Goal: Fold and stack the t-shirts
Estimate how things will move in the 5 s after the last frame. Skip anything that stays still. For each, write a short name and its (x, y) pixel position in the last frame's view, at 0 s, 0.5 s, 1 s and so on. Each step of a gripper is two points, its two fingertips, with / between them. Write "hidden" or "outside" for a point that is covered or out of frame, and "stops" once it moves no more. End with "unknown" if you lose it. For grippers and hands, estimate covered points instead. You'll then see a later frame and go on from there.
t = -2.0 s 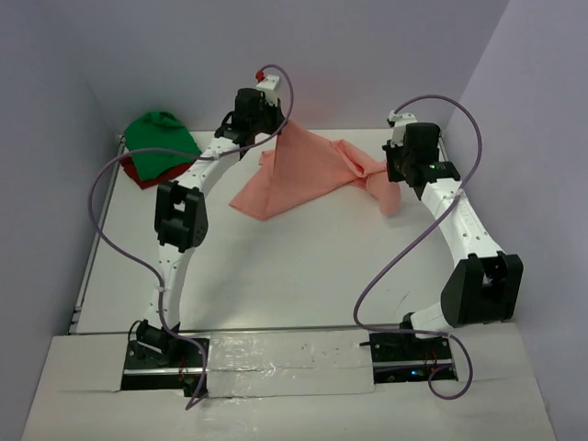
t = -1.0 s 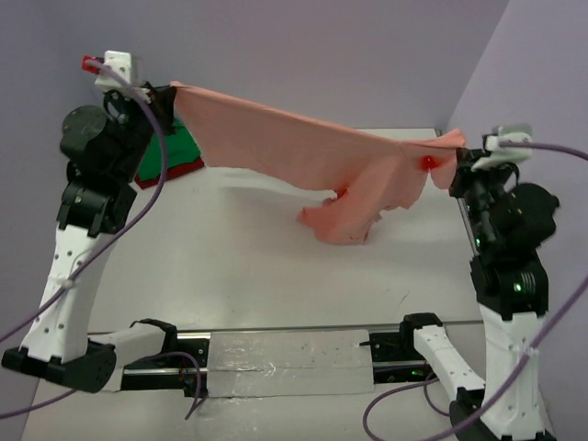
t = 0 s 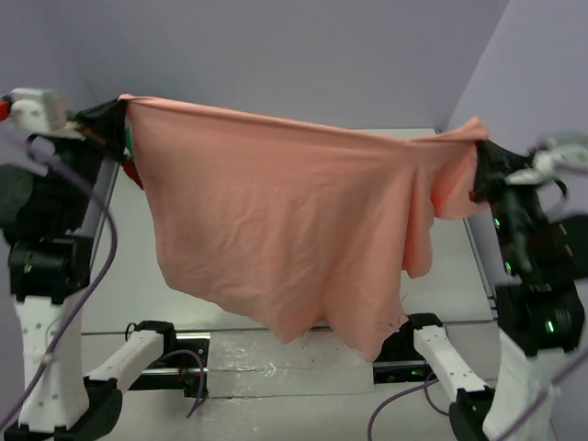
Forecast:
salmon pink t-shirt: (294, 219) (302, 203) (307, 194) (307, 179) (292, 118) (287, 111) (288, 125) (286, 140) (221, 214) (200, 209) (257, 186)
robot's left gripper: (124, 95)/(124, 95) (196, 116)/(196, 116) (213, 119)/(213, 119) (209, 112)/(209, 112) (120, 36)/(120, 36) (114, 52)/(114, 52) (109, 59)/(109, 59) (90, 62)/(90, 62) outside (29, 92)/(29, 92) (89, 96)/(89, 96)
robot's right gripper: (481, 134)/(481, 134) (396, 130)/(396, 130) (383, 131)/(383, 131) (391, 116)/(391, 116) (478, 26)/(478, 26) (442, 64)/(442, 64) (452, 72)/(452, 72) (497, 84)/(497, 84) (407, 133)/(407, 133) (375, 134)/(375, 134) (413, 136)/(413, 136)

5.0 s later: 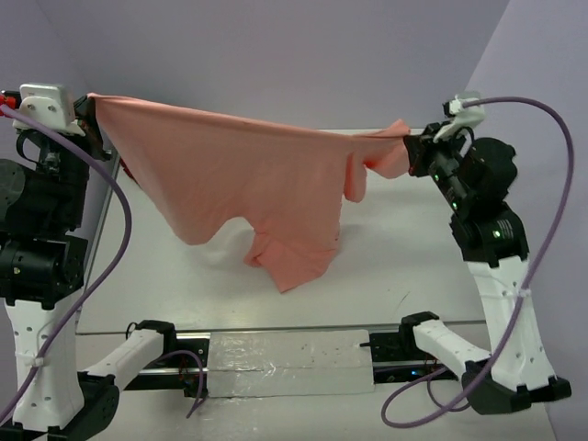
salmon pink t-shirt: (252, 180) (310, 248) (270, 285) (302, 219) (301, 203) (322, 202) (340, 201) (340, 201) (340, 201) (341, 202) (335, 207)
robot's left gripper: (87, 95)/(87, 95) (6, 185)/(6, 185) (104, 139)/(104, 139) (178, 130)/(178, 130) (195, 132)/(195, 132) (170, 115)/(199, 115) (190, 124)/(218, 129) (240, 134)/(240, 134) (263, 143)/(263, 143) (269, 161)/(269, 161) (263, 184)/(263, 184)
robot's right gripper: (408, 135)/(408, 135) (544, 249)/(544, 249) (464, 166)/(464, 166) (402, 138)/(402, 138) (392, 132)/(392, 132) (404, 109)/(430, 113) (392, 114)/(420, 115) (395, 128)/(395, 128) (395, 149)/(395, 149) (406, 143)/(406, 143) (416, 141)/(416, 141)

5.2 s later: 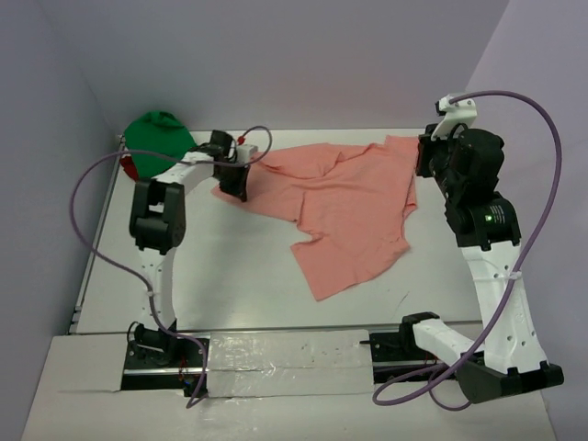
salmon pink t-shirt: (333, 209) (299, 228) (299, 228) (299, 228) (299, 228) (299, 228) (299, 228) (299, 228) (298, 228) (295, 226) (292, 224)
robot's left gripper: (245, 201)/(245, 201) (202, 265)/(202, 265) (188, 256)/(188, 256) (217, 199)/(217, 199) (244, 206)/(249, 208) (246, 186)/(253, 189) (249, 196)/(256, 199) (255, 201)/(255, 201) (250, 197)/(250, 197) (216, 166)/(216, 166) (202, 149)/(202, 149)
robot's right gripper: (420, 143)/(420, 143) (403, 153)/(403, 153) (365, 200)/(365, 200) (339, 227)/(339, 227) (335, 229)/(347, 221) stops

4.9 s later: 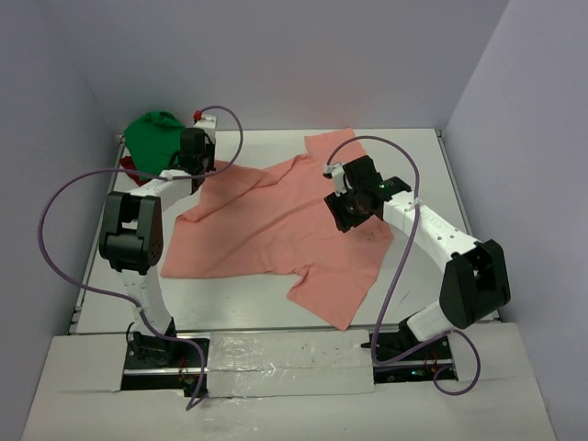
robot's left gripper: (206, 157)/(206, 157) (199, 127)/(199, 127) (199, 129)/(199, 129) (200, 132)/(200, 132) (200, 138)/(200, 138) (188, 149)/(188, 149) (181, 165)/(181, 165) stops
robot's right gripper: (338, 228)/(350, 220) (337, 205)/(350, 198) (340, 154)/(353, 151) (356, 144)/(370, 146) (372, 146)/(384, 152) (364, 156)/(375, 162) (360, 153)/(370, 160) (358, 153)/(368, 160) (357, 156)/(365, 158) (351, 167)/(362, 167) (354, 169)/(354, 169)

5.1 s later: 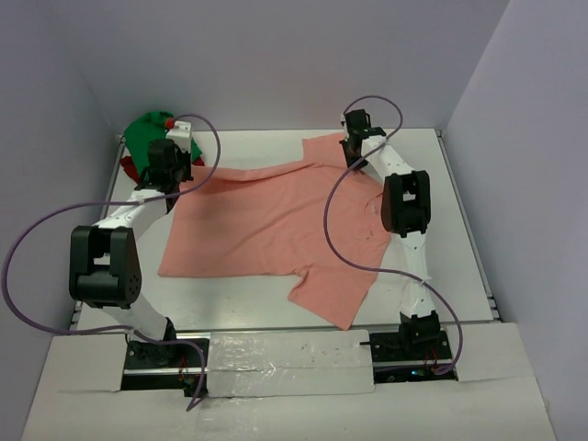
salmon pink t-shirt: (288, 226) (294, 228) (297, 230) (299, 231) (298, 234) (297, 238) (298, 235) stops
robot's left gripper: (184, 163)/(184, 163) (184, 175)/(184, 175) (187, 188)/(187, 188) (185, 200)/(199, 203) (180, 196)/(200, 200) (175, 187)/(195, 191) (177, 186)/(197, 190) (177, 185)/(196, 189) (177, 184)/(197, 189) (171, 185)/(191, 189) (171, 186)/(191, 190)
robot's right gripper: (356, 169)/(356, 169) (374, 167)/(374, 167) (372, 157)/(372, 157) (376, 149)/(376, 149) (375, 173)/(375, 173) (369, 225)/(375, 224) (364, 196)/(373, 193) (362, 160)/(373, 158) (373, 175)/(384, 172) (376, 167)/(387, 167) (378, 174)/(387, 175)

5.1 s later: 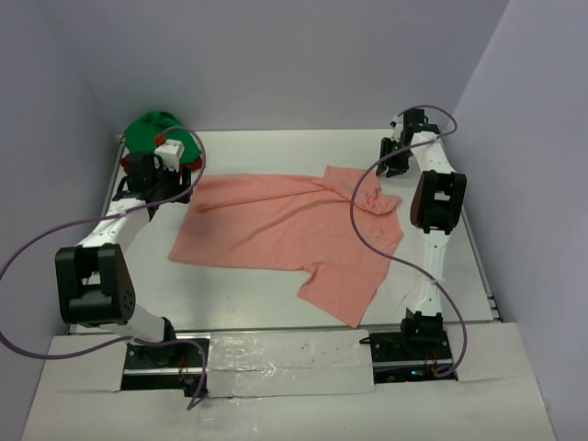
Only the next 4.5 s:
robot's left gripper: (172, 186)/(192, 190) (172, 187)/(192, 190) (173, 187)/(192, 190) (174, 187)/(193, 191) (177, 189)/(195, 193) (179, 198)/(197, 203) (178, 198)/(197, 204) (179, 207)/(197, 213) (176, 206)/(195, 209) (191, 209)/(207, 211)
robot's right gripper: (377, 175)/(386, 176) (374, 176)/(381, 178) (375, 179)/(375, 179) (368, 179)/(368, 179) (375, 147)/(375, 147) (357, 155)/(357, 155) (357, 188)/(357, 188) (337, 233)/(346, 226) (333, 230)/(345, 220) (331, 230)/(344, 219)

